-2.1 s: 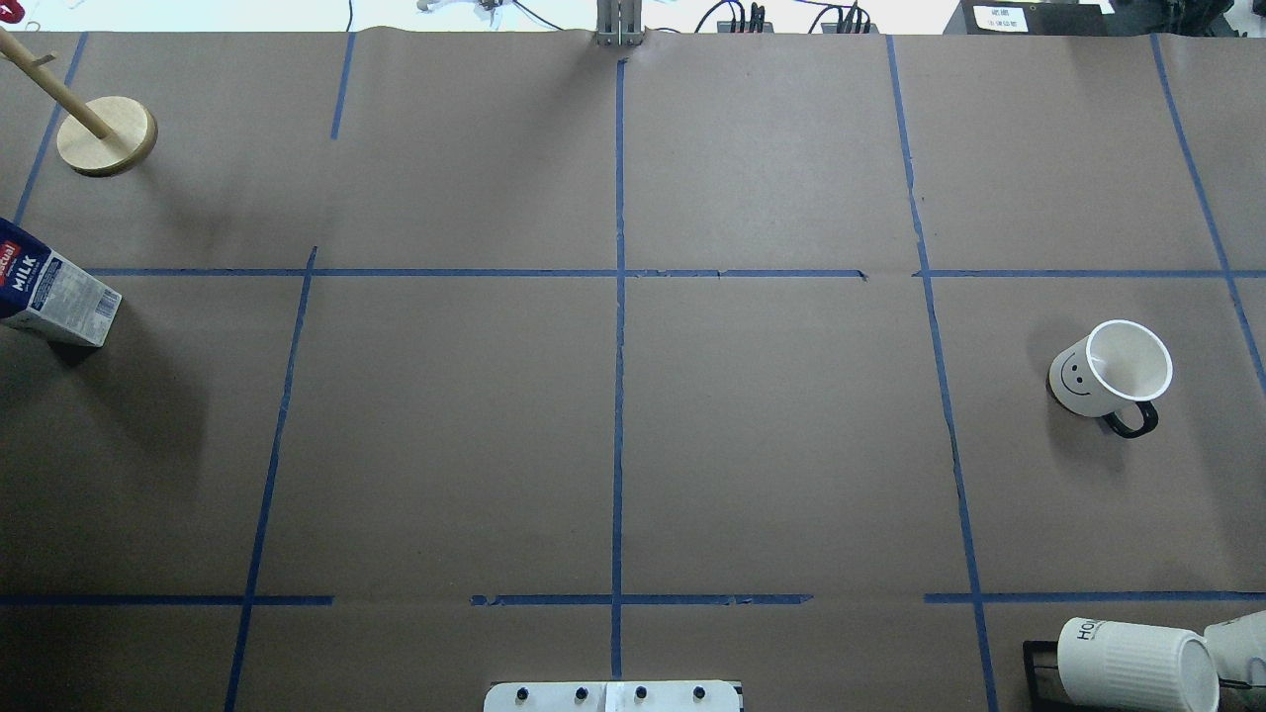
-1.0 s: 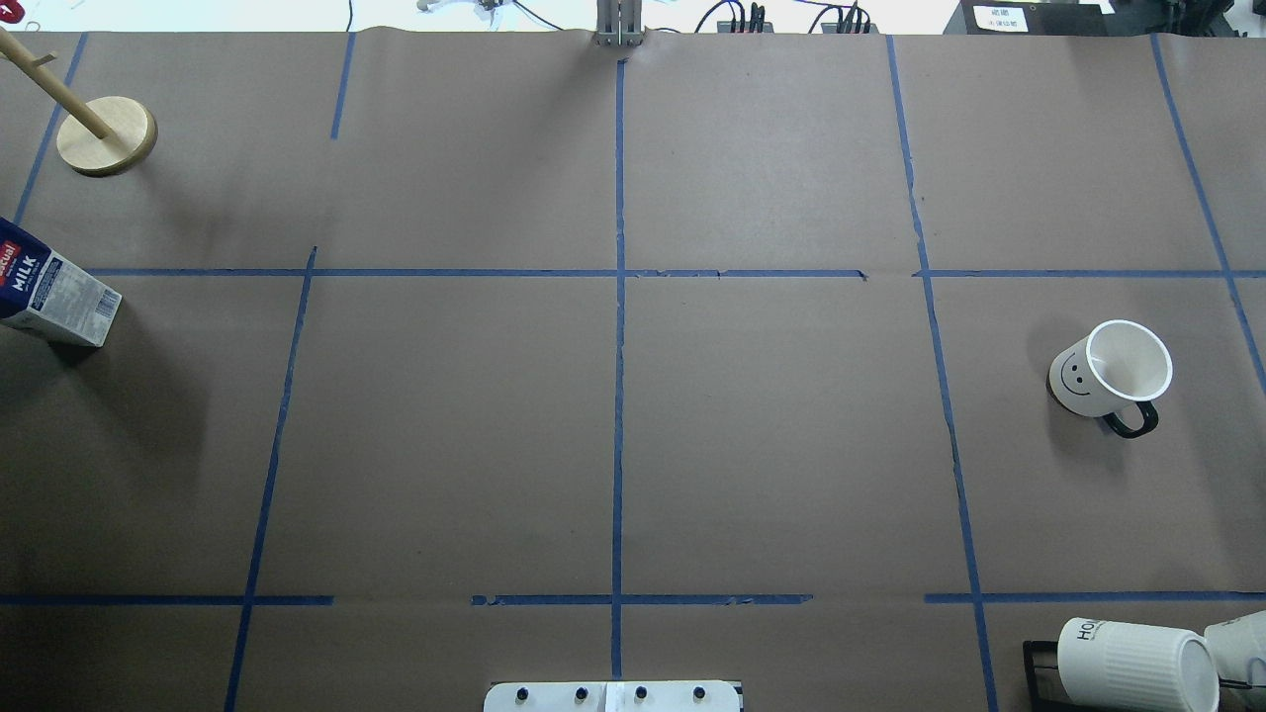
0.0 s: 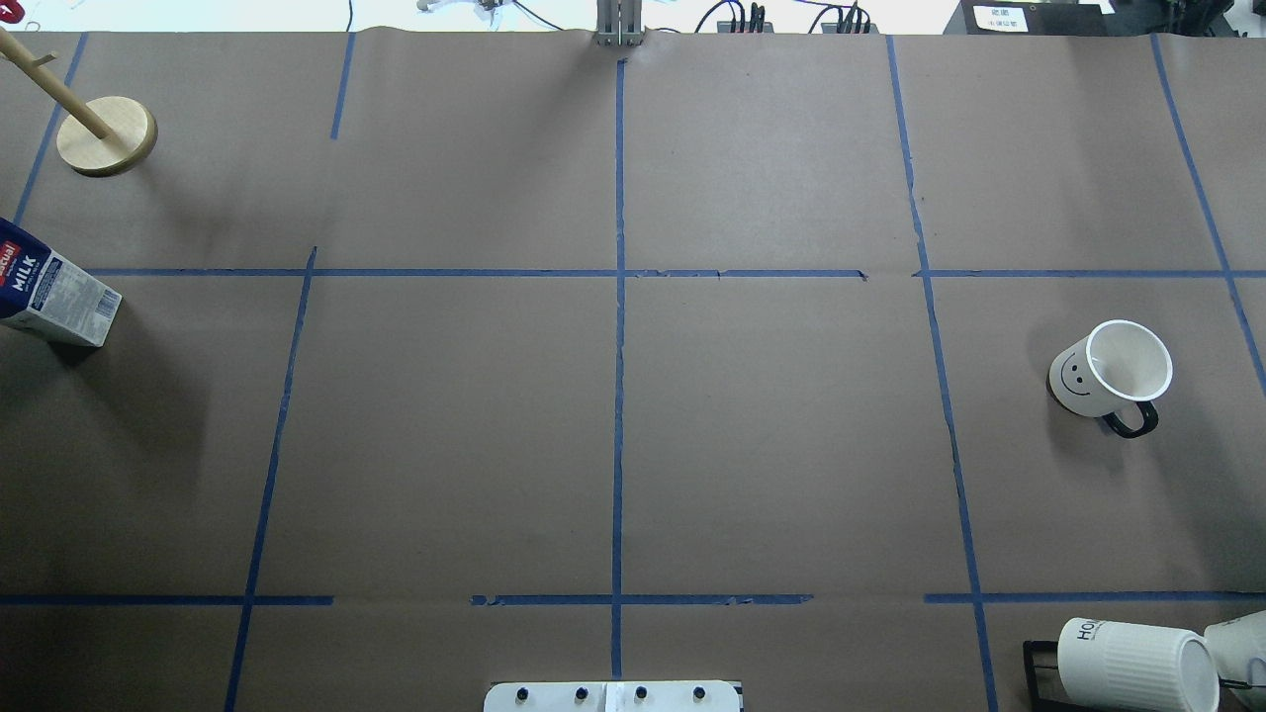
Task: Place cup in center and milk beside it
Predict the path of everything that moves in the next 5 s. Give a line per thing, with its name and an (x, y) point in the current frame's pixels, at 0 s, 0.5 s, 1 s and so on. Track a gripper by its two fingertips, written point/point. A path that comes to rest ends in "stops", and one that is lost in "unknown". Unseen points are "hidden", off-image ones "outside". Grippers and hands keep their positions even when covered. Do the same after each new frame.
white mug with black handle: (1110, 374) (1110, 374) (1110, 374) (1110, 374) (1105, 367) (1085, 323) (984, 265) (790, 258) (684, 274) (670, 292) (657, 309)
robot's right gripper: outside (1176, 290)/(1246, 299) (1133, 330)/(1203, 337) (1118, 355)/(1186, 360) (1134, 361)/(1153, 362) (1135, 337)/(1140, 338) (1047, 259)/(1053, 260) (804, 268)/(809, 270) (692, 291)/(697, 294) (679, 314)/(683, 316) (674, 311)/(700, 325)

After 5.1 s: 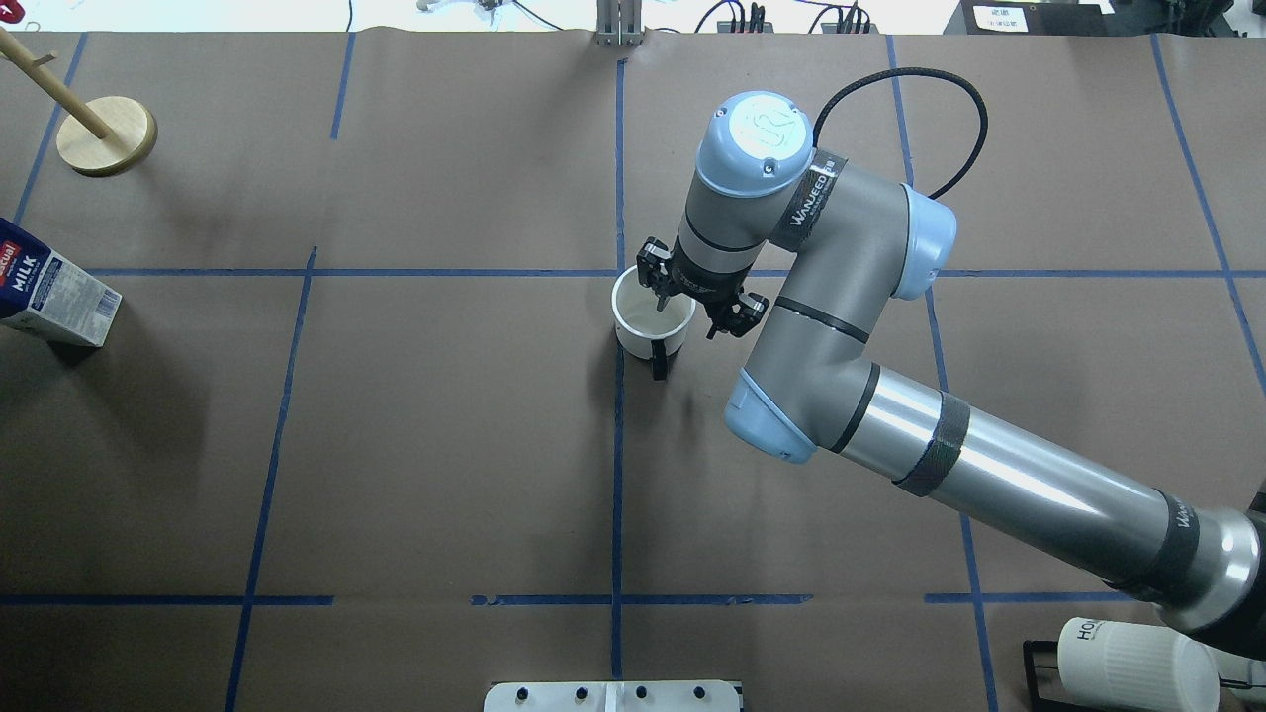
blue and white milk carton: (50, 287) (50, 287) (50, 287) (50, 287) (50, 287) (50, 287) (50, 287) (47, 283) (45, 268) (58, 224) (192, 227)
robot's left gripper: outside outside outside outside outside outside outside/(5, 252) outside/(10, 262) outside outside/(3, 186) (137, 185)/(181, 183)
robot's right gripper: (668, 306)/(709, 328) (664, 270)/(732, 307) (724, 232)/(798, 262) (796, 210)/(875, 234) (832, 202)/(916, 223) (842, 195)/(926, 216) (847, 191)/(931, 213) (854, 190)/(938, 211) (882, 194)/(967, 210) (977, 206)/(1063, 212) (1150, 238)/(1236, 228)

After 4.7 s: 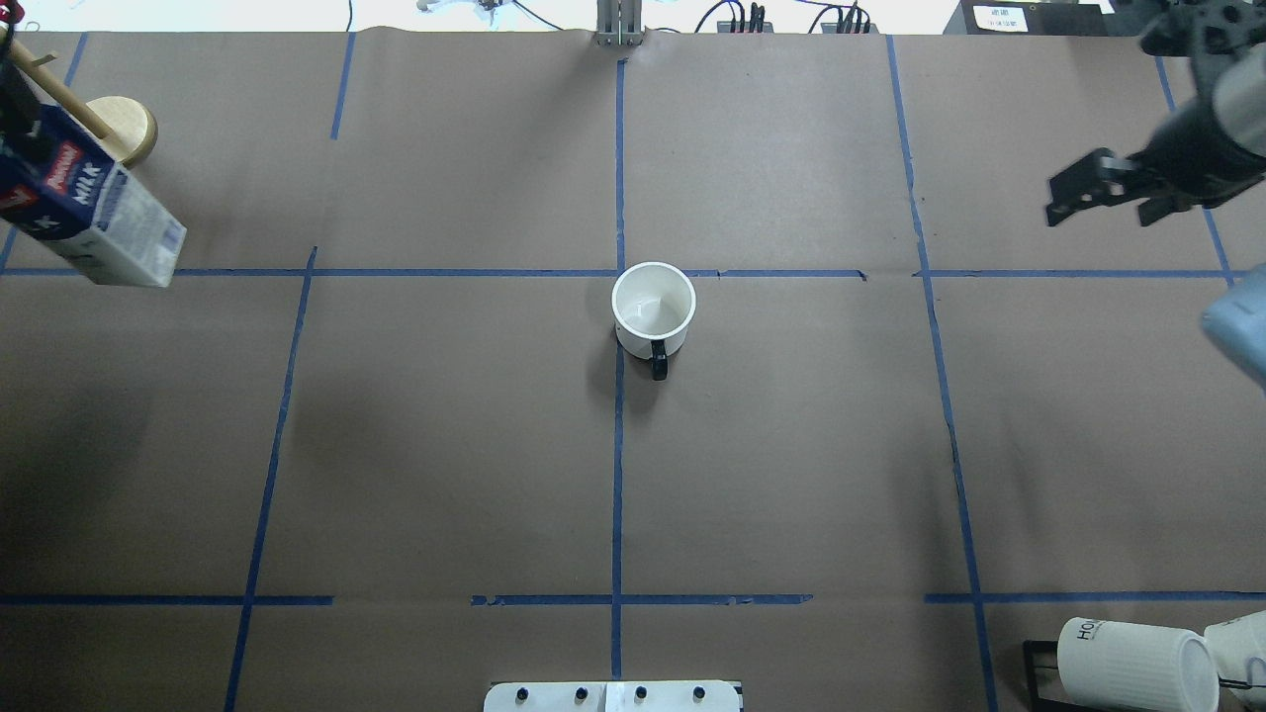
blue and white milk carton: (87, 200) (271, 245) (409, 263) (506, 271) (544, 272) (562, 278) (568, 284) stops
robot's left gripper: (19, 164)/(63, 164) (227, 211)/(269, 207) (374, 226)/(415, 220) (478, 232)/(518, 227) (530, 238)/(568, 233) (535, 243)/(572, 238) (542, 251)/(579, 247) (523, 245)/(603, 235) (511, 226)/(595, 214) (389, 209)/(481, 201) (150, 206)/(240, 217)
robot's right gripper: (1053, 219)/(1139, 218) (1225, 247)/outside outside outside outside outside outside outside outside outside outside

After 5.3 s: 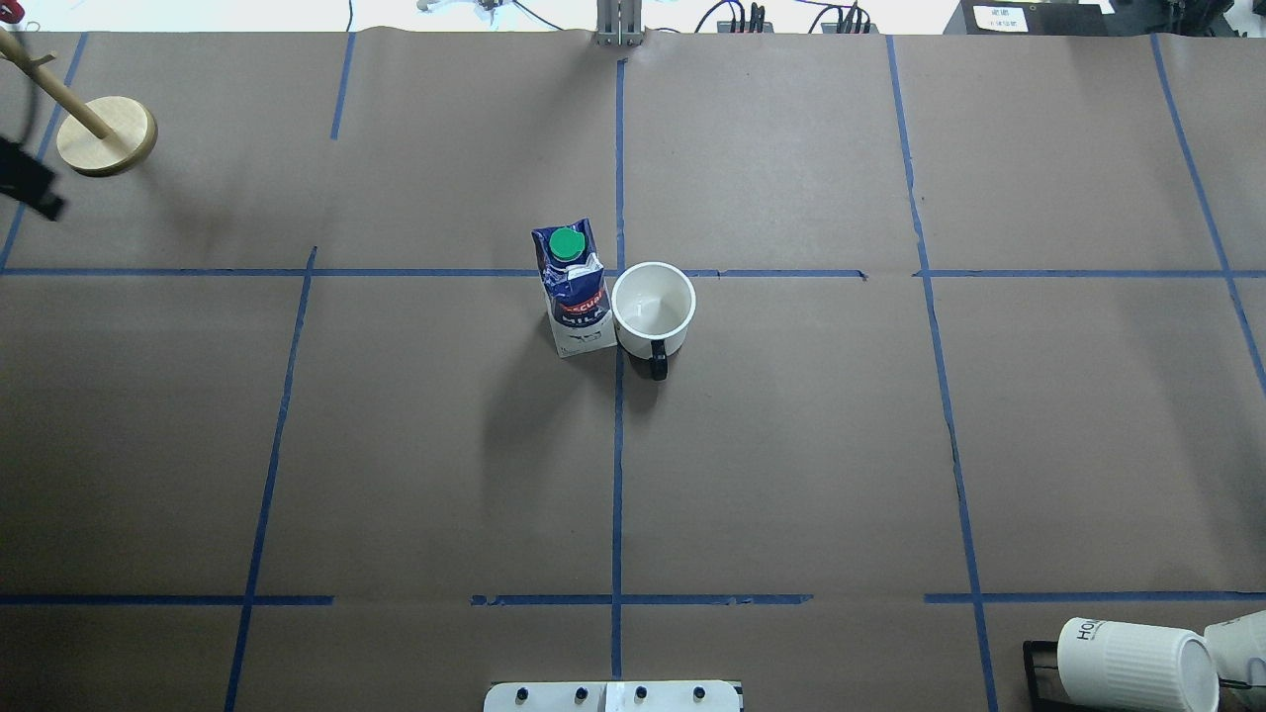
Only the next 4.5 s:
robot's left gripper: outside/(68, 220) outside outside outside outside outside outside outside stops

